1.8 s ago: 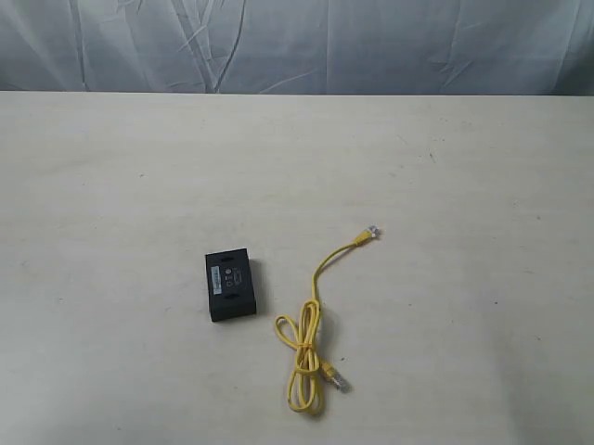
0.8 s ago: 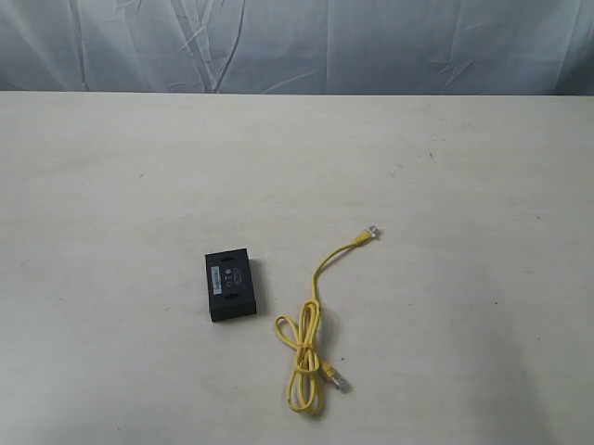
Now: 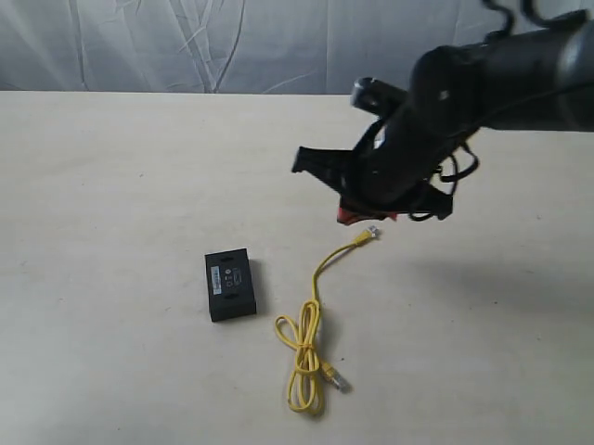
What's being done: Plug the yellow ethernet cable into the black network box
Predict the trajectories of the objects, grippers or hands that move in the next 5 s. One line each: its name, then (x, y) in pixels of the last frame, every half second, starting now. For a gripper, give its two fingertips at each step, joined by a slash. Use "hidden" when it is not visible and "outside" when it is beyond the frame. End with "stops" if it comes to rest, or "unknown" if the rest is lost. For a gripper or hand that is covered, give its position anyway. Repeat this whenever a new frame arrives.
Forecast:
yellow ethernet cable: (314, 335) (314, 335) (347, 330) (380, 325) (412, 317) (443, 304) (417, 319) (399, 319) (394, 315) (396, 312) (396, 310)
robot's right gripper: (344, 214)/(344, 214) (334, 236)/(342, 239) (323, 238)/(351, 253) (339, 265)/(342, 267) (329, 237)/(331, 235) (350, 310)/(351, 307) (316, 333)/(318, 330) (304, 342)/(305, 339) (295, 333)/(296, 330) (298, 329)/(299, 326) (294, 322)/(295, 320)

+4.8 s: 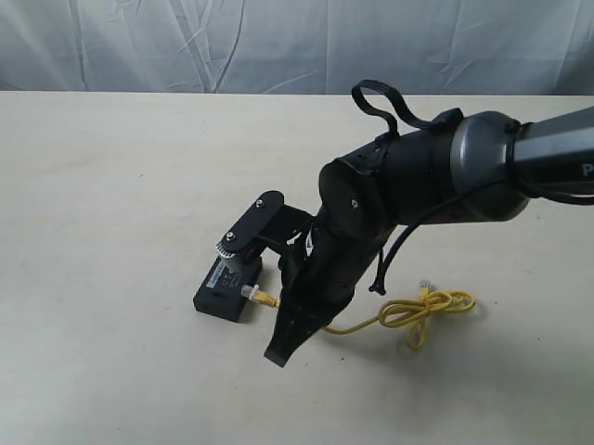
yellow ethernet cable: (394, 311) (399, 309) (405, 300) (404, 297) (402, 296) (401, 294) (400, 289) (399, 287) (395, 285) stops
robot's left gripper: outside outside outside (158, 236)/(159, 236) (195, 276)/(195, 276) (209, 281)/(209, 281) (219, 284)/(219, 284) stops
robot's right gripper: (295, 325)/(296, 322) (302, 322)/(304, 319) (323, 298)/(324, 296) (299, 311)/(300, 309) (304, 310)/(305, 307) (304, 310)/(305, 307) (305, 318)/(306, 316) (313, 319)/(313, 316) (303, 317)/(303, 314) stops

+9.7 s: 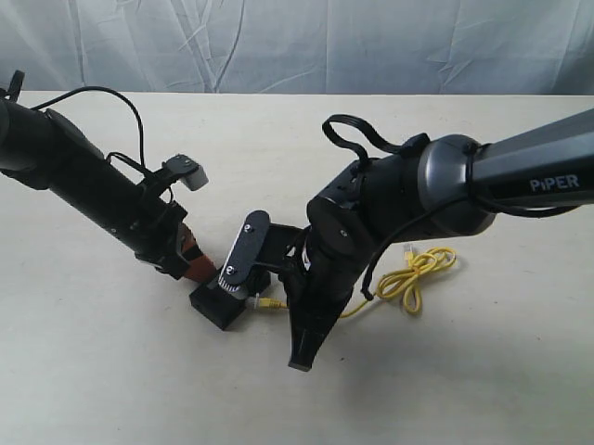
yellow ethernet cable: (389, 281) (391, 295) (394, 309) (396, 324) (396, 324) (396, 324) (400, 321) (410, 314) (410, 313) (400, 316) (395, 316)
robot's right gripper: (302, 316)/(303, 313) (301, 321)/(302, 318) (286, 335)/(287, 333) (289, 346)/(308, 320) (269, 345)/(282, 318) (276, 341)/(295, 308) (277, 339)/(291, 316) (286, 321)/(287, 319) (301, 325)/(302, 322) (281, 329)/(283, 326) (279, 325)/(280, 322)

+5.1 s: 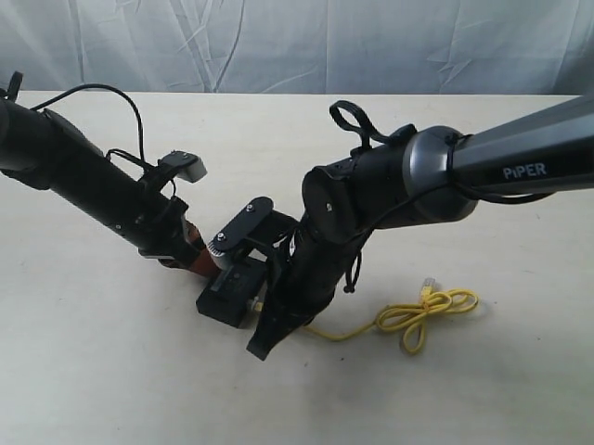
yellow ethernet cable: (394, 316) (385, 321) (381, 324) stops
robot's left gripper: (224, 279)/(224, 279) (225, 276)/(225, 276) (204, 233)/(205, 233) (96, 105)/(96, 105) outside stops
robot's right gripper: (278, 323)/(279, 321) (266, 328)/(276, 314) (256, 307)/(288, 281) (359, 170)/(360, 170) (542, 166)/(543, 166) (576, 159)/(576, 159) outside (583, 310)/(583, 310) outside outside outside

